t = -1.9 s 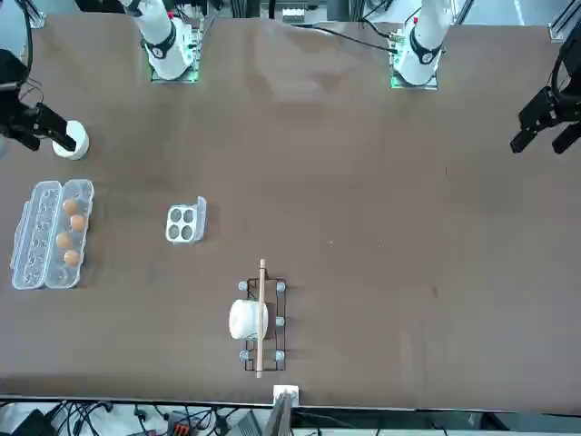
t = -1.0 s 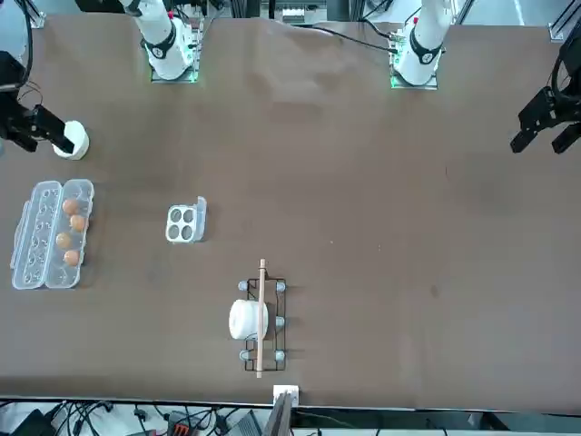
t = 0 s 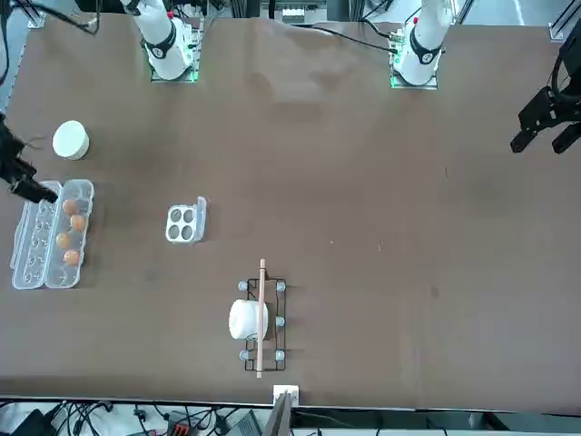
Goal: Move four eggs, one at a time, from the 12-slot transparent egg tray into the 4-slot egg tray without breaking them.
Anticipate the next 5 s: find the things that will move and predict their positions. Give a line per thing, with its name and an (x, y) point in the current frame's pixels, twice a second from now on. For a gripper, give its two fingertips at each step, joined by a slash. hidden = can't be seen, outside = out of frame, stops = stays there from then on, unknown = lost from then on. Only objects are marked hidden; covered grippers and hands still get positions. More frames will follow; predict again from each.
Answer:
left gripper: (56, 199)/(38, 200) (48, 184)/(53, 216) (55, 183)/(56, 214) (62, 192)/(61, 221) (68, 201)/(66, 228) (73, 207)/(70, 233) (76, 210)/(73, 236) (78, 211)/(75, 237) stops

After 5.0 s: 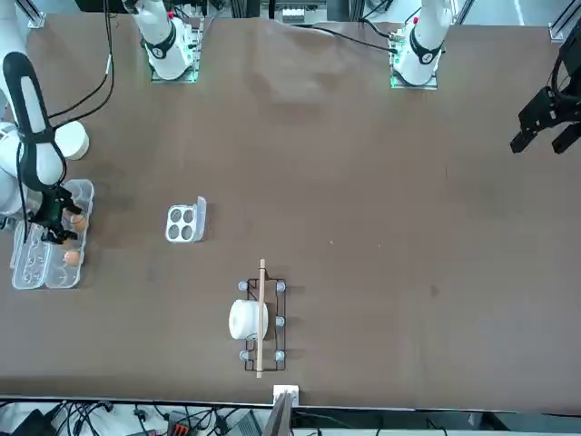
brown egg: (78, 223) (78, 223) (78, 223) (78, 223) (78, 223) (78, 223) (65, 218) (74, 214) (114, 222) (149, 228) (174, 226)
left gripper: (82, 212)/(77, 237) (83, 212)/(76, 236) (83, 212)/(76, 236) (84, 212)/(78, 235) (84, 213)/(79, 233) (83, 213)/(78, 233) (67, 206)/(62, 229) (77, 202)/(75, 226) (116, 208)/(115, 234) (153, 215)/(150, 240) (177, 214)/(174, 238)

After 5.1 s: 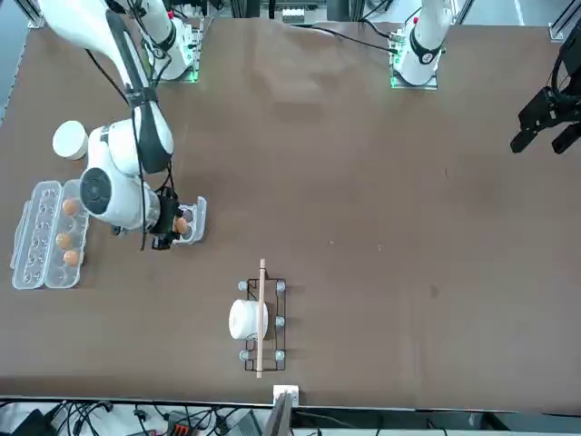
brown egg: (180, 225) (181, 219) (183, 219) (186, 218) stops
left gripper: (182, 213)/(179, 236) (184, 207)/(180, 230) (187, 208)/(182, 229) (189, 207)/(184, 228) (190, 205)/(185, 226) (191, 204)/(186, 225) (191, 203)/(185, 225) (184, 198)/(178, 226) (177, 194)/(171, 227) (144, 197)/(143, 233) (101, 214)/(100, 249)

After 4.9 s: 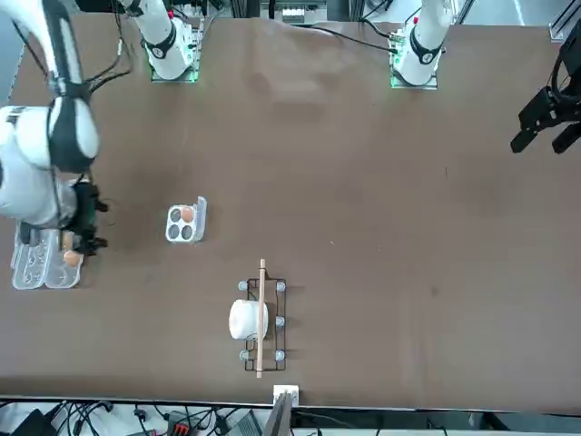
left gripper: (108, 208)/(107, 243) (82, 233)/(80, 266) (74, 238)/(72, 270) (67, 243)/(63, 275) (66, 249)/(61, 280) (72, 249)/(66, 279) (77, 247)/(70, 276) (79, 244)/(72, 273) stops

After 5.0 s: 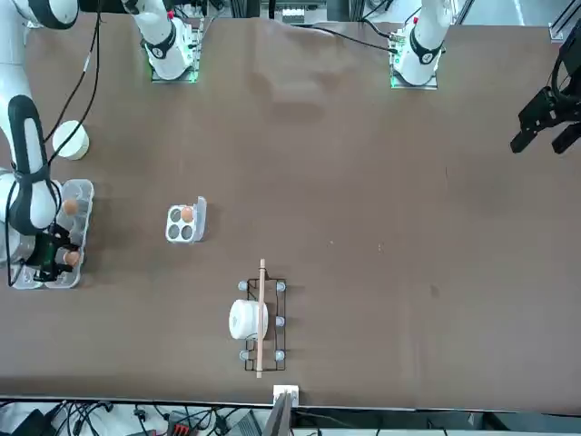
brown egg: (72, 258) (69, 258) (61, 254) (97, 253) (137, 243) (163, 233) (177, 231) (184, 231) stops
left gripper: (79, 248)/(73, 269) (75, 248)/(68, 269) (66, 242)/(60, 265) (100, 238)/(98, 264) (142, 231)/(139, 255) (166, 221)/(163, 243) (181, 220)/(177, 242) (188, 219)/(184, 241) stops

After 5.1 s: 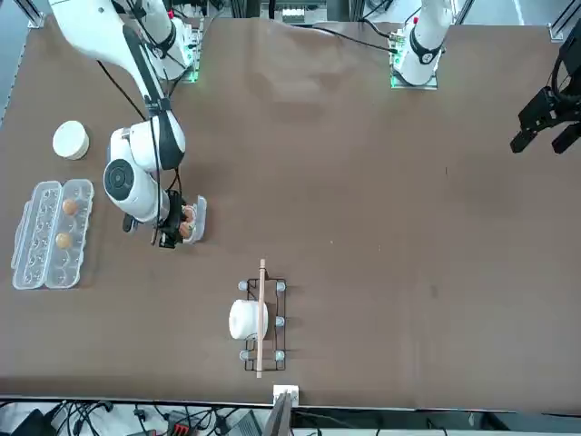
left gripper: (187, 218)/(182, 241) (183, 212)/(178, 244) (166, 208)/(163, 241) (131, 200)/(128, 233) (95, 192)/(94, 225) (70, 186)/(70, 217) (69, 186)/(69, 215) (70, 188)/(70, 216) (70, 190)/(70, 217) stops

